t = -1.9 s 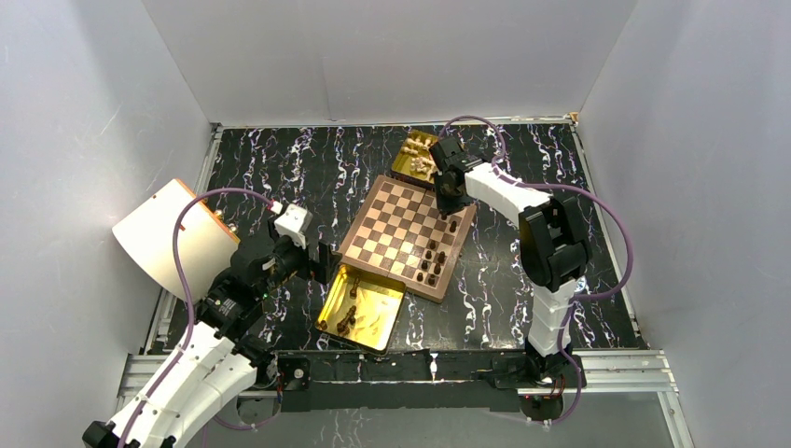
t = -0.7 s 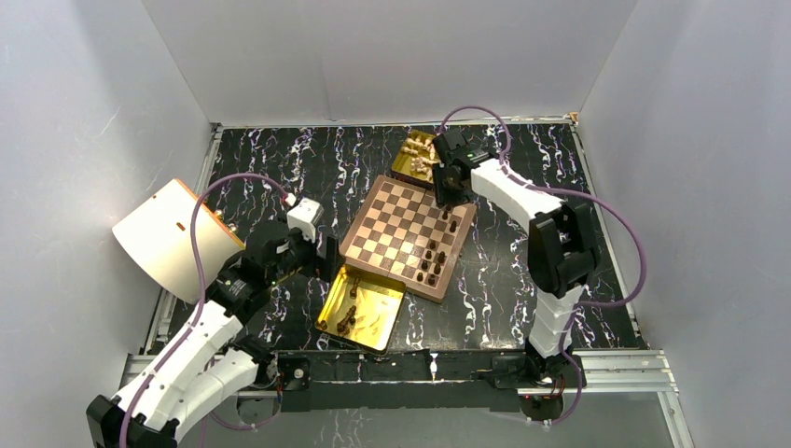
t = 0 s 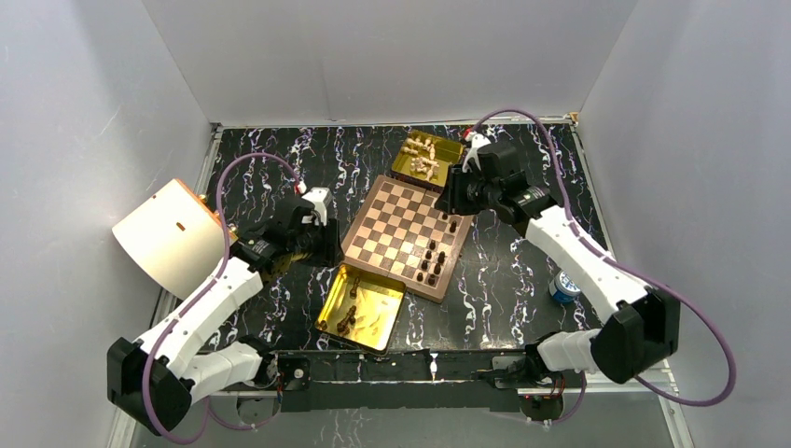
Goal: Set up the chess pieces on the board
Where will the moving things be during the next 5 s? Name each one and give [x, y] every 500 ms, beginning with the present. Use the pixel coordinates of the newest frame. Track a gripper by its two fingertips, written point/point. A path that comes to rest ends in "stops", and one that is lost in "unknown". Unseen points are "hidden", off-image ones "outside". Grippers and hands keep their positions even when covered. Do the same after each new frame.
tall dark chess piece: [353, 290] [353, 290] [353, 290] [353, 290] [353, 290] hidden [379, 268] [394, 262] [398, 260] [401, 259] [413, 251]
robot's left gripper: [326, 254]/[342, 256] [344, 271]/[355, 273] [350, 279]/[359, 280] [351, 285]/[358, 286] [350, 288]/[356, 290] [350, 292]/[356, 293] [374, 268]/[379, 270] [387, 265]/[391, 267] [396, 260]/[399, 263] [396, 259]/[399, 262] [382, 253]/[404, 269]
robot's right gripper: [436, 204]/[445, 204] [439, 209]/[447, 208] [442, 211]/[450, 210] [442, 211]/[451, 210] [443, 211]/[451, 210] [444, 211]/[452, 211] [429, 226]/[437, 225] [415, 242]/[421, 244] [406, 241]/[412, 245] stops

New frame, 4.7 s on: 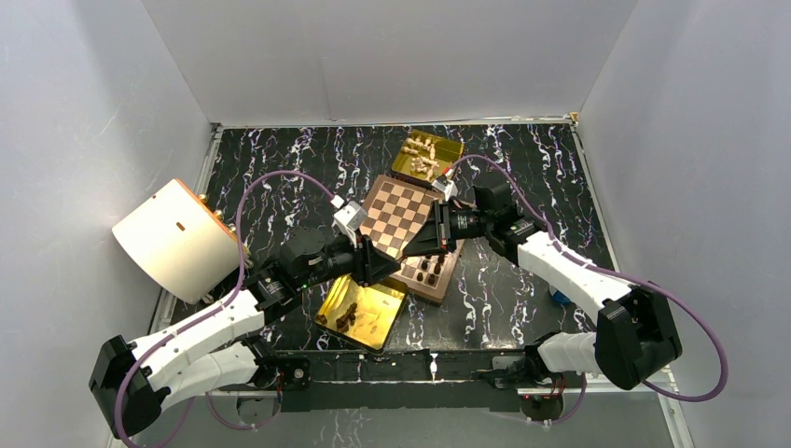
tall dark chess piece: [403, 259] [423, 245] [442, 231] [449, 233] [448, 235] [446, 237] hidden hidden hidden hidden hidden
robot's left gripper: [394, 259]/[400, 264] [376, 254]/[400, 269] [347, 252]/[380, 262] [323, 253]/[355, 256] [311, 240]/[345, 246] [305, 235]/[340, 242] stops
robot's right gripper: [403, 251]/[404, 251] [417, 236]/[419, 237] [446, 224]/[449, 224] [454, 223]/[457, 223] [452, 228]/[455, 228] stops

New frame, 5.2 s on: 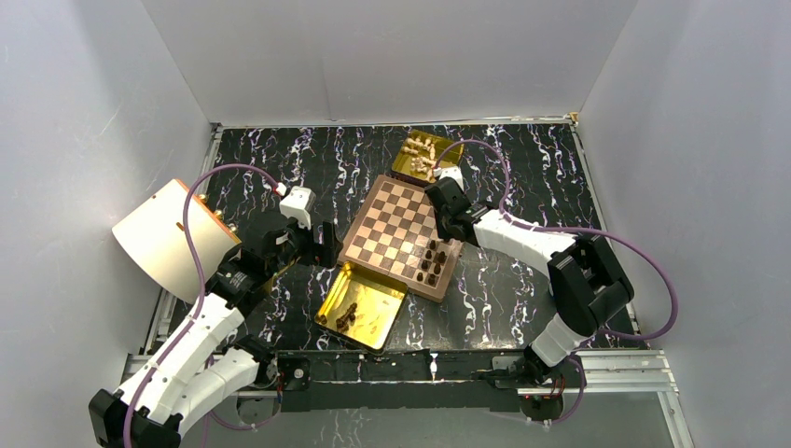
robot's left gripper: [307, 234]/[341, 242] [307, 234]/[341, 243] [307, 234]/[341, 242] [308, 235]/[342, 244] [309, 235]/[342, 245] [309, 239]/[342, 246] [328, 246]/[345, 249] [342, 287]/[352, 289] [347, 305]/[354, 306] [350, 308]/[356, 310] [350, 312]/[356, 314]
robot's right gripper: [447, 228]/[451, 227] [447, 232]/[454, 231] [447, 233]/[454, 232] [446, 234]/[454, 232] [446, 236]/[454, 235] [445, 237]/[458, 235] [443, 222]/[458, 221] [453, 218]/[466, 217] stops

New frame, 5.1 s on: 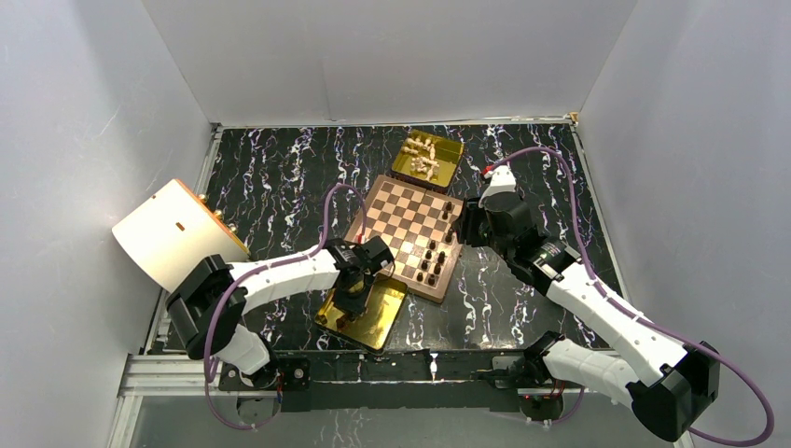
dark chess pawn: [351, 321] [365, 300] [387, 270] [394, 256] [392, 252] stops
robot's left gripper: [349, 313]/[354, 315] [352, 311]/[355, 312] [385, 267]/[389, 269] [384, 243]/[387, 244] [386, 240]/[399, 245] [367, 214]/[386, 216] [329, 216]/[363, 223] [298, 228]/[334, 241] [290, 227]/[326, 240] stops
robot's right gripper: [455, 222]/[469, 221] [455, 223]/[468, 222] [458, 225]/[471, 224] [466, 227]/[479, 226] [461, 230]/[473, 230] [438, 240]/[447, 240] [407, 244]/[417, 242] [383, 244]/[394, 242] [387, 241]/[396, 238] [389, 242]/[394, 240] [389, 243]/[391, 243]

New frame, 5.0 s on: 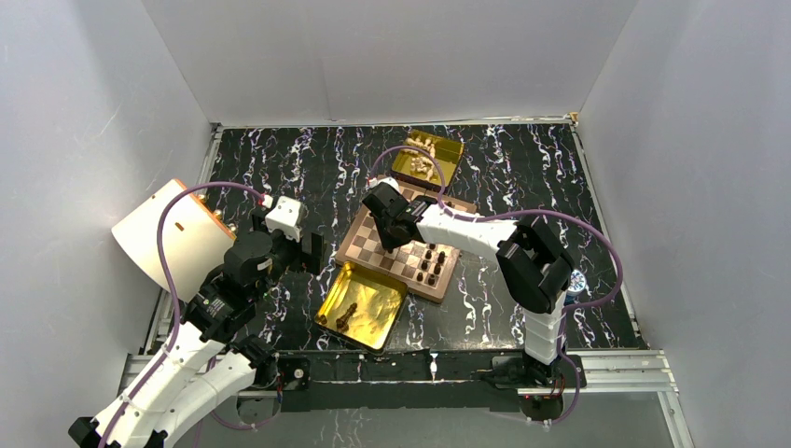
dark chess pawn: [388, 248] [401, 236] [426, 219] [438, 218] [439, 221] [439, 223] stops
robot's left gripper: [289, 227]/[326, 240] [290, 227]/[326, 240] [290, 227]/[326, 240] [290, 227]/[326, 240] [289, 227]/[326, 240] [290, 228]/[327, 241] [290, 228]/[326, 241] [289, 228]/[326, 241] [289, 228]/[326, 241] [289, 230]/[327, 242] [309, 243]/[342, 255]
robot's right gripper: [389, 243]/[391, 243] [400, 233]/[403, 232] [430, 209]/[432, 209] [438, 211]/[440, 211] [439, 215]/[442, 215] [439, 217]/[442, 217] [439, 219]/[443, 219] [439, 219]/[444, 219] [441, 220]/[445, 220] [438, 216]/[446, 215] [433, 202]/[444, 201]

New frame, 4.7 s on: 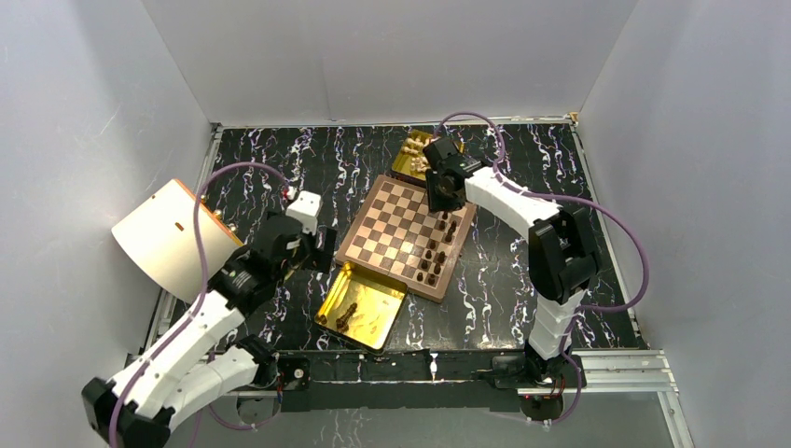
dark brown chess piece: [350, 311] [350, 311] [350, 311] [350, 311] [357, 303] [378, 281] [396, 268] [402, 271] stops
robot's left gripper: [293, 236]/[330, 247] [327, 263]/[345, 269] [346, 296]/[359, 301] [339, 304]/[352, 309] [345, 310]/[351, 312] [367, 280]/[372, 282] [394, 271]/[398, 274] [401, 274]/[404, 277] stops
robot's right gripper: [434, 210]/[445, 210] [439, 210]/[448, 210] [449, 211]/[457, 211] [453, 209]/[462, 209] [454, 208]/[463, 208] [434, 223]/[443, 222] [406, 252]/[411, 251] [399, 265]/[402, 263] stops

